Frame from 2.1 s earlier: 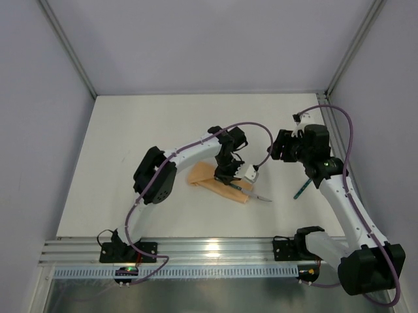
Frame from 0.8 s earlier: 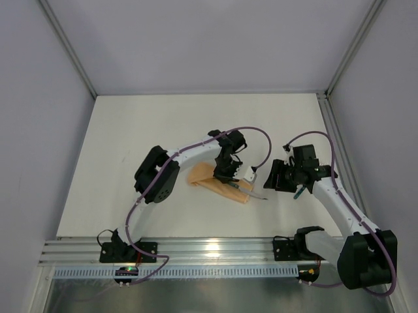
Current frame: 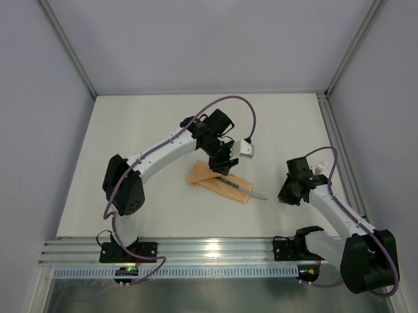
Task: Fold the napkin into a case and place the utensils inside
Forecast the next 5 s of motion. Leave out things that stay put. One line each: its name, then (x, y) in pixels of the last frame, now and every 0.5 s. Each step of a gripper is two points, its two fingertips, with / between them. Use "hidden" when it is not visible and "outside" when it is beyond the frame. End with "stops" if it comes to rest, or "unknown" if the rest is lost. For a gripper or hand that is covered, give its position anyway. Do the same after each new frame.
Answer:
green-handled knife: (240, 188) (240, 188) (233, 184) (225, 180) (219, 177) stops
robot's left gripper: (227, 170)/(227, 175) (185, 157)/(187, 159) (186, 166)/(187, 167) (187, 168)/(187, 169) (186, 168)/(187, 169) (176, 163)/(179, 166) (184, 171)/(187, 174) (182, 182)/(184, 185) stops
robot's right gripper: (280, 200)/(280, 200) (274, 203)/(274, 203) (264, 197)/(264, 197) (253, 192)/(253, 192) (249, 190)/(249, 190) (238, 174)/(244, 173) (220, 185)/(226, 182) (221, 184)/(225, 182) stops

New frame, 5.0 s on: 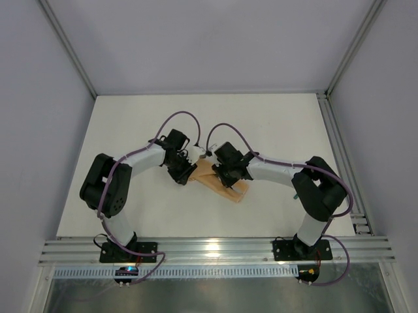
orange folded napkin: (216, 180) (216, 178) (215, 176) (213, 172) (210, 168) stops
green-handled knife: (217, 176) (217, 174) (215, 171) (212, 168) (209, 166) stops
green-handled fork: (310, 181) hidden hidden hidden (310, 181) (310, 181) (310, 181) (310, 181) (293, 174) (261, 160) (229, 146)
robot's left gripper: (183, 180)/(186, 184) (182, 179)/(185, 183) (181, 172)/(185, 175) (186, 153)/(190, 156) (189, 156)/(191, 158) (183, 156)/(188, 159) (175, 144)/(182, 149) (176, 143)/(184, 149) (179, 146)/(186, 151) (195, 159)/(200, 168) (203, 162)/(207, 175)
robot's right gripper: (224, 183)/(227, 181) (224, 182)/(226, 180) (222, 179)/(224, 177) (219, 176)/(221, 174) (215, 173)/(217, 170) (215, 171)/(222, 162) (279, 142)/(302, 149) (305, 176)/(316, 189) (303, 177)/(304, 178) (263, 156)/(263, 156) (219, 149)/(219, 149)

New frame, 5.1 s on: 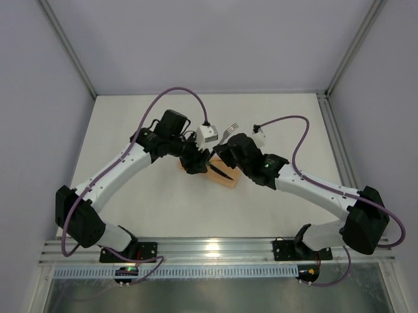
green-handled fork: (221, 143) (218, 149) (215, 157) (213, 170) (211, 177) (212, 182) (218, 188) stops
robot's left gripper: (203, 161)/(207, 171) (204, 164)/(205, 166) (199, 166)/(199, 166) (195, 179)/(195, 179) (193, 183)/(193, 183) (194, 185)/(194, 185) (184, 155)/(187, 161) (187, 177)/(191, 183) (204, 186)/(206, 202) (210, 195)/(210, 195) (206, 192)/(206, 192)
robot's right gripper: (216, 149)/(217, 149) (216, 151)/(216, 152) (218, 152)/(229, 151) (218, 174)/(221, 155) (223, 178)/(222, 163) (226, 181)/(226, 176) (227, 186)/(227, 186) (226, 187)/(226, 187) (241, 174)/(244, 172) (249, 175)/(254, 170) (255, 165)/(267, 151)

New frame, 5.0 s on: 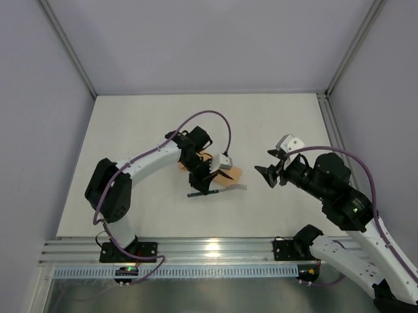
green-handled fork: (217, 191) (207, 179) (206, 180) (207, 182) (211, 188) (218, 187) (221, 179) (221, 178) (216, 171) (212, 168) (210, 167)
robot's left gripper: (207, 194)/(207, 194) (197, 184)/(197, 184) (196, 186)/(196, 186) (195, 182)/(195, 186) (188, 169)/(191, 181) (188, 160)/(193, 174) (183, 148)/(189, 153) (181, 156)/(185, 160) (183, 160)/(185, 162) stops
robot's right gripper: (255, 165)/(266, 151) (242, 175)/(245, 157) (222, 174)/(222, 161) (223, 171)/(223, 171) (230, 194)/(230, 194) (233, 199)/(233, 199) (232, 194)/(232, 194) (231, 194)/(231, 194) (226, 187)/(226, 187) (221, 185)/(221, 185) (218, 183)/(223, 184)

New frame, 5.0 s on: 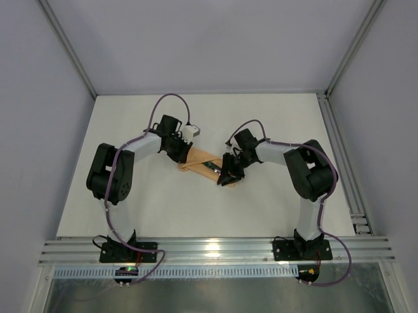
green-handled fork: (210, 167) (211, 166) (211, 166) (211, 166) (211, 166) (208, 167) (206, 168) (204, 168) stops
robot's left gripper: (184, 160)/(186, 162) (184, 160)/(186, 162) (183, 160)/(186, 162) (182, 159)/(185, 162) (180, 158)/(185, 162) (181, 158)/(183, 160) (178, 157)/(182, 160) (179, 155)/(183, 158) (177, 155)/(182, 158) (175, 157)/(179, 167) (180, 170)/(180, 177)
robot's right gripper: (218, 184)/(222, 185) (224, 176)/(234, 175) (214, 166)/(219, 163) (213, 171)/(217, 168) (215, 172)/(218, 169) (215, 172)/(216, 171) (212, 171)/(212, 169) (207, 172)/(208, 171) (206, 172)/(211, 163) (228, 164)/(237, 161) (236, 170)/(241, 171)

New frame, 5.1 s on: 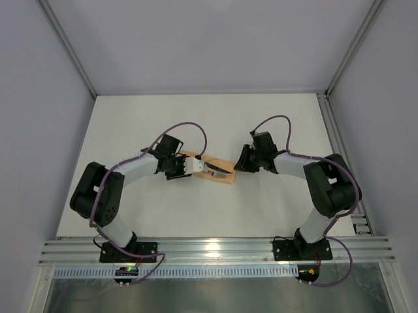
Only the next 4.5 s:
orange folded napkin: (205, 168) (197, 160) (191, 157) (191, 156) (190, 149) (178, 140) (165, 131) (161, 128) stops
green-handled knife: (206, 164) (197, 157) (189, 155) hidden hidden hidden hidden (158, 130) stops
green-handled fork: (201, 169) (194, 162) (186, 160) hidden hidden hidden hidden (163, 129) stops
robot's left gripper: (180, 171)/(180, 177) (174, 162)/(177, 172) (178, 164)/(181, 176) (190, 154)/(193, 165) (192, 145)/(195, 154) (174, 122)/(178, 130) (166, 117)/(171, 125) (164, 105)/(178, 120) (74, 136)/(99, 137) (74, 160)/(99, 158)
robot's right gripper: (235, 168)/(238, 169) (224, 156)/(225, 157) (216, 146)/(221, 148) (226, 144)/(232, 145) (236, 142)/(243, 143) (250, 145)/(258, 145) (255, 146)/(263, 146) (262, 143)/(274, 143) (277, 144)/(293, 147) (276, 148)/(292, 151)

